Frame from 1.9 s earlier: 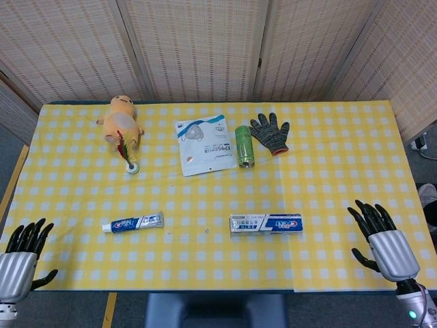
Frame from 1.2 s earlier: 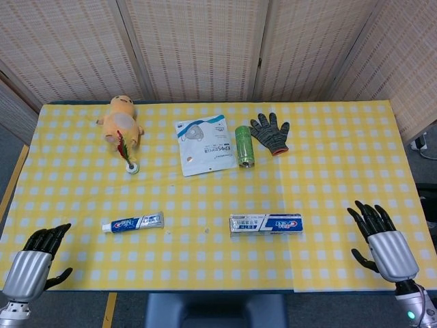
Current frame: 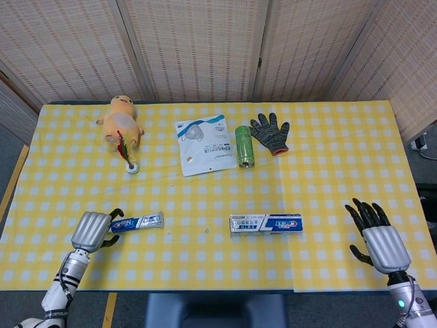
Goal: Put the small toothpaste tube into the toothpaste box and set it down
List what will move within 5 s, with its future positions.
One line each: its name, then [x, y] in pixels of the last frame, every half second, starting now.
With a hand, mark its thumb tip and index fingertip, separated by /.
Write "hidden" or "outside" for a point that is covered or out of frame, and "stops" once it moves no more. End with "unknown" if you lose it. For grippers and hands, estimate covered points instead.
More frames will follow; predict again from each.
small toothpaste tube: [134, 223] [134, 223] [134, 223] [134, 224] [136, 224] [142, 227] [141, 231] [130, 232] [124, 231] [122, 228] [121, 223]
blue and silver toothpaste box: [266, 224] [266, 224] [266, 224] [266, 224] [266, 224] [266, 224] [266, 224] [266, 224] [265, 225] [262, 224] [256, 217]
left robot hand: [119, 236]/[123, 215] [128, 233]/[133, 213] [139, 233]/[145, 212] [144, 231]/[148, 215] [147, 231]/[148, 215] [148, 232]/[146, 215] [141, 237]/[136, 217] [130, 238]/[125, 219] [123, 237]/[118, 219] [121, 235]/[116, 218] [120, 229]/[114, 213]
right robot hand: [350, 245]/[345, 205] [353, 243]/[349, 202] [359, 241]/[356, 201] [361, 241]/[359, 201] [359, 242]/[357, 201] [352, 242]/[349, 201] [327, 240]/[320, 201] [296, 236]/[288, 204] [279, 235]/[272, 211] [273, 234]/[268, 213] [267, 229]/[264, 208]

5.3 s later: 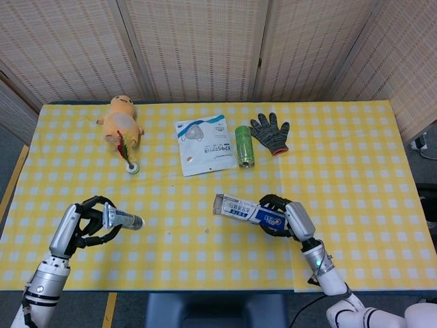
small toothpaste tube: [122, 219] [133, 213] [143, 209] [154, 208] [161, 207] [164, 208] [174, 213] hidden hidden hidden hidden
blue and silver toothpaste box: [251, 213] [230, 215] [212, 220] [202, 222] [199, 222] [200, 218] [197, 218] [196, 220] [203, 219] [223, 220] [243, 223]
left robot hand: [121, 225]/[115, 208] [134, 220]/[128, 200] [143, 216]/[137, 194] [153, 216]/[146, 192] [156, 213]/[150, 190] [156, 213]/[151, 193] [165, 219]/[160, 198] [171, 222]/[162, 179] [162, 221]/[153, 171] [127, 219]/[124, 189] [93, 224]/[90, 188]
right robot hand: [261, 225]/[259, 203] [241, 228]/[240, 205] [225, 233]/[222, 208] [215, 235]/[212, 211] [212, 236]/[208, 211] [213, 234]/[209, 207] [209, 234]/[206, 207] [207, 236]/[204, 208] [215, 234]/[212, 207] [236, 232]/[233, 207] [254, 233]/[252, 213]

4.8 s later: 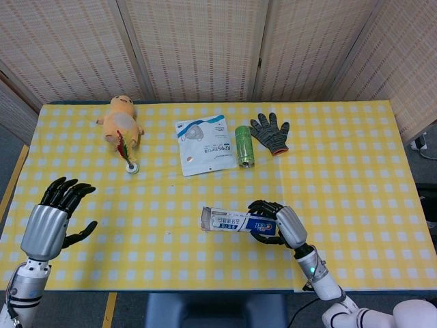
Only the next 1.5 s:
blue and silver toothpaste box: [239, 222] [249, 226] [251, 229] [251, 229]
left robot hand: [96, 222]/[95, 189] [87, 228]/[83, 186] [81, 236]/[79, 192] [61, 261]/[56, 218]
right robot hand: [251, 232]/[249, 211] [260, 234]/[258, 215] [267, 237]/[262, 200] [331, 244]/[328, 205]

